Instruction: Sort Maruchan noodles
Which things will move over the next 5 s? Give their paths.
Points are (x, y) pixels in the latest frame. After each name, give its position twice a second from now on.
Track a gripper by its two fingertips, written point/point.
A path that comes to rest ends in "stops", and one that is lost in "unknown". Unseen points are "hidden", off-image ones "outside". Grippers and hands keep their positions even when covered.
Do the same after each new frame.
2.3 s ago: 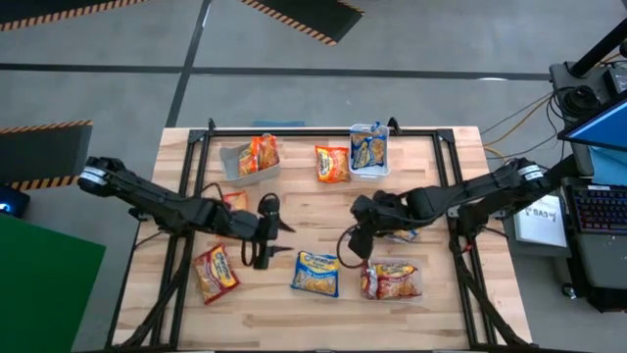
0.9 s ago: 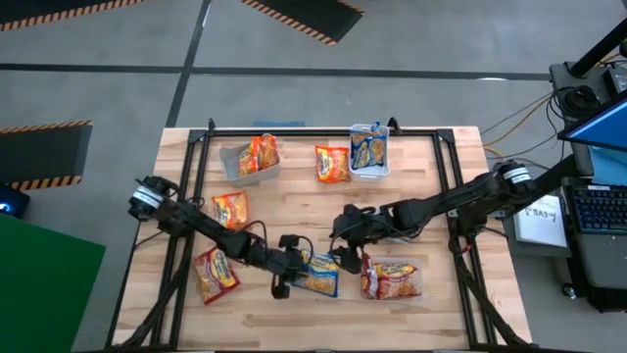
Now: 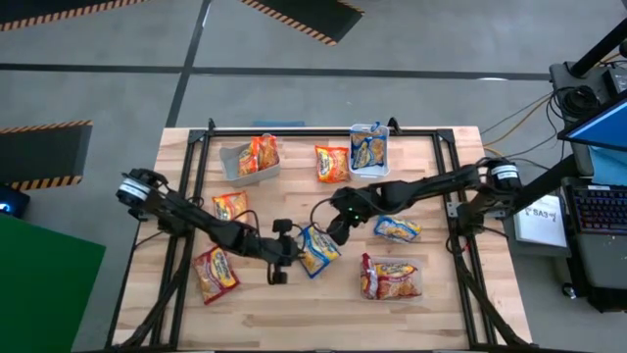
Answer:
blue noodle packet: (315, 251) (313, 251) (311, 251) (311, 249) (311, 250) (311, 251) (315, 226) (342, 186) (356, 162) (361, 151) (361, 153)
robot's left gripper: (304, 254)/(304, 256) (301, 257)/(301, 260) (299, 256)/(299, 258) (299, 255)/(299, 257) (299, 254)/(299, 257) (300, 254)/(300, 256) (293, 237)/(293, 240) (289, 227)/(289, 230) stops
robot's right gripper: (327, 230)/(333, 221) (321, 239)/(326, 231) (316, 239)/(321, 231) (314, 240)/(319, 231) (307, 248)/(311, 240) (309, 243)/(309, 243) (314, 221)/(314, 221) (344, 178)/(344, 178) (362, 140)/(362, 140) (358, 139)/(358, 139) (369, 147)/(370, 146)

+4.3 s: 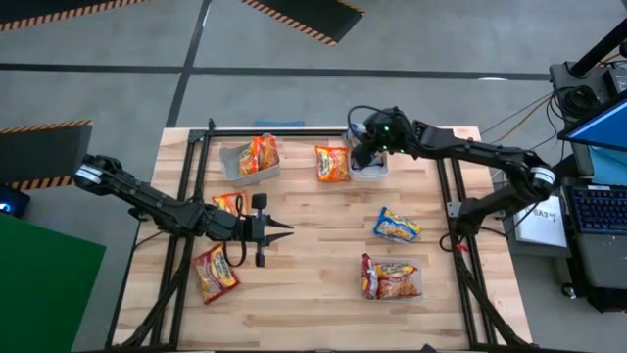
blue noodle packet: (361, 150) (361, 152) (362, 153) (363, 155) (366, 158) stops
robot's left gripper: (293, 228)/(293, 232) (293, 229)/(293, 232) (293, 229)/(293, 232) (293, 229)/(293, 232) (293, 229)/(293, 232) (293, 229)/(293, 232) (294, 226)/(295, 229) (308, 225)/(308, 228) (319, 198)/(320, 201) (331, 171)/(332, 173) (330, 175)/(331, 177)
robot's right gripper: (358, 136)/(358, 136) (363, 144)/(363, 144) (379, 148)/(381, 146) (362, 127)/(362, 127) (367, 148)/(367, 148) (370, 155)/(370, 155) (369, 152)/(369, 152) (365, 177)/(365, 177) (365, 191)/(365, 191) stops

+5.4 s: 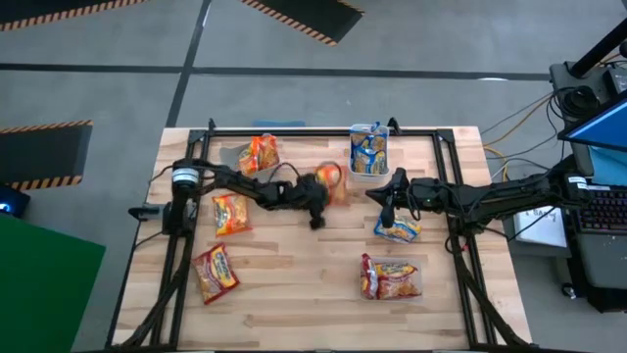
orange noodle packet: (331, 184) (326, 223) (325, 226) (326, 227) (326, 227) (326, 226) (321, 220) (294, 192) (249, 162) (240, 161) (238, 163)
robot's left gripper: (326, 204)/(327, 206) (313, 235)/(312, 237) (314, 229)/(314, 232) (310, 212)/(321, 221) (312, 212)/(324, 222) (318, 215)/(325, 222) (321, 217)/(322, 219) (291, 182)/(293, 183) (237, 143)/(239, 145) (223, 146)/(225, 147) (228, 156)/(230, 157)
robot's right gripper: (365, 192)/(365, 192) (365, 194)/(365, 194) (367, 188)/(367, 188) (379, 183)/(379, 183) stops

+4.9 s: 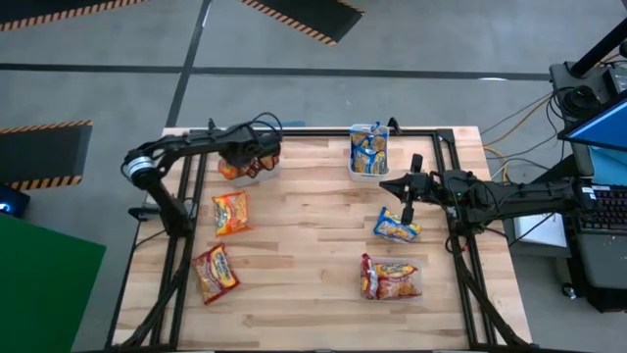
robot's left gripper: (228, 154)/(230, 156) (234, 158)/(235, 159) (233, 150)/(238, 154) (222, 139)/(228, 141) (226, 158)/(229, 159) (222, 142)/(225, 142) (221, 147)/(223, 148) (245, 152)/(248, 154) (285, 215)/(285, 218) (290, 223)/(290, 226) (290, 222)/(290, 226)
robot's right gripper: (379, 184)/(379, 184) (379, 184)/(379, 184) (379, 184)/(379, 184) (379, 184)/(379, 184) (379, 184)/(379, 184) (379, 184)/(379, 184) (379, 184)/(379, 184) (379, 182)/(379, 182) (379, 205)/(379, 205) (403, 218)/(407, 214) (393, 241)/(399, 228)

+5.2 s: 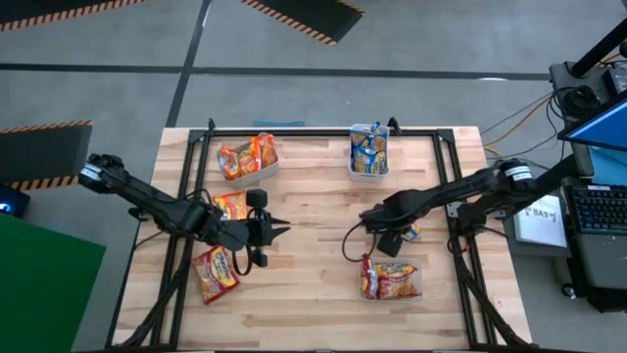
blue noodle packet: (397, 226) (397, 225) (382, 203) (355, 144) (353, 134) (357, 139) (360, 145) stops
robot's right gripper: (392, 239)/(397, 227) (394, 233)/(394, 232) (379, 210)/(379, 210) (357, 141)/(357, 141) (350, 135)/(350, 135) (360, 134)/(360, 134) (361, 144)/(361, 144) (359, 144)/(362, 144) (366, 127)/(373, 125) (349, 133)/(349, 133) (350, 143)/(350, 143)

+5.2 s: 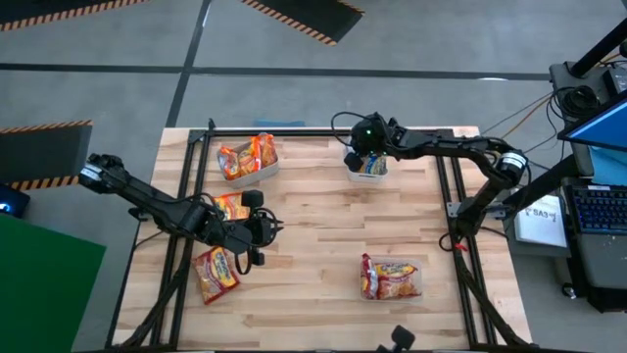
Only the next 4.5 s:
robot's right gripper: (350, 144)/(350, 144) (350, 131)/(350, 131) (355, 150)/(355, 150) (346, 145)/(346, 145) (348, 135)/(348, 135) (355, 140)/(355, 140) (358, 146)/(358, 146) (356, 151)/(356, 151) (357, 149)/(357, 149) (362, 132)/(362, 132)

